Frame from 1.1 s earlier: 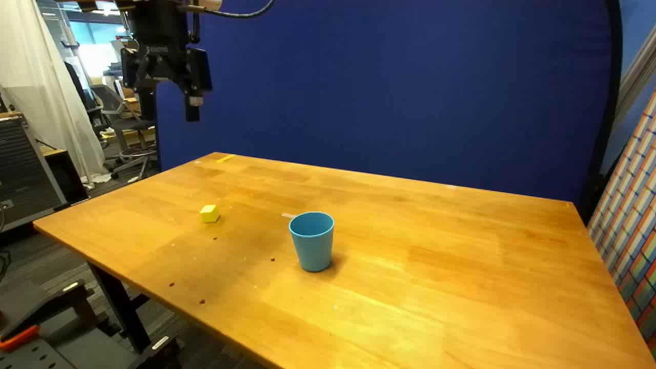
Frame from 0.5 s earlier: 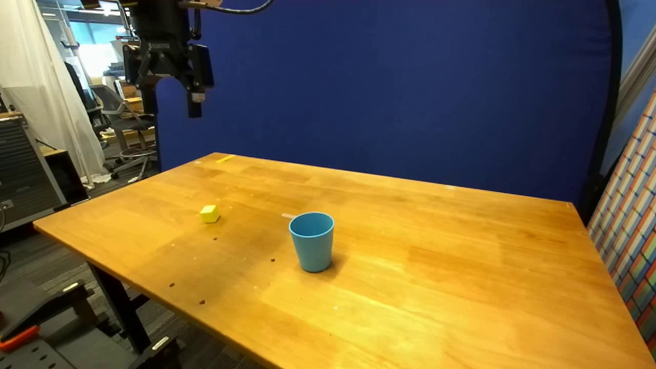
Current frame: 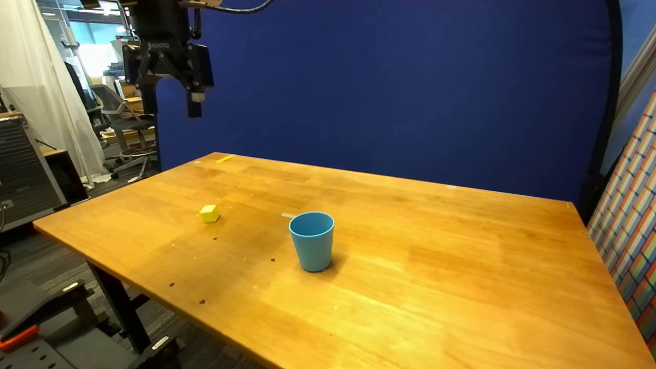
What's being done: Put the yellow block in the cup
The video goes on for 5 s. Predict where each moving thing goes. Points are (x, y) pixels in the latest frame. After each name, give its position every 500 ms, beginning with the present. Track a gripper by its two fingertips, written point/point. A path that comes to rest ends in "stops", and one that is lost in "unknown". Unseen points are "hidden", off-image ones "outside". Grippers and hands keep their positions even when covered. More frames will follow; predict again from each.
yellow block: (210, 213) (210, 213) (210, 213) (210, 213) (210, 213) (210, 213) (210, 213) (216, 210) (247, 183) (265, 174) (266, 184)
gripper: (196, 117)/(154, 114) (201, 129)/(164, 125) (205, 147)/(172, 142) (206, 178)/(178, 173) (215, 197)/(192, 195) (224, 203)/(201, 203) (219, 211)/(199, 211) (213, 216)/(204, 216) (242, 186)/(235, 184) (266, 169)/(263, 166) (248, 194)/(252, 188)

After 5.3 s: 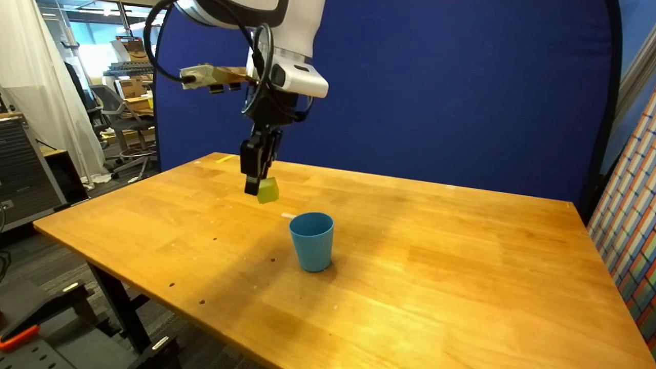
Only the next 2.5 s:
yellow block: (268, 190) (296, 185) (308, 194) hidden hidden hidden
gripper: (252, 195)/(259, 188) (279, 190)/(289, 182) (294, 199)/(307, 191) (291, 207)/(304, 199) (277, 207)/(306, 189) (226, 158)/(250, 144)

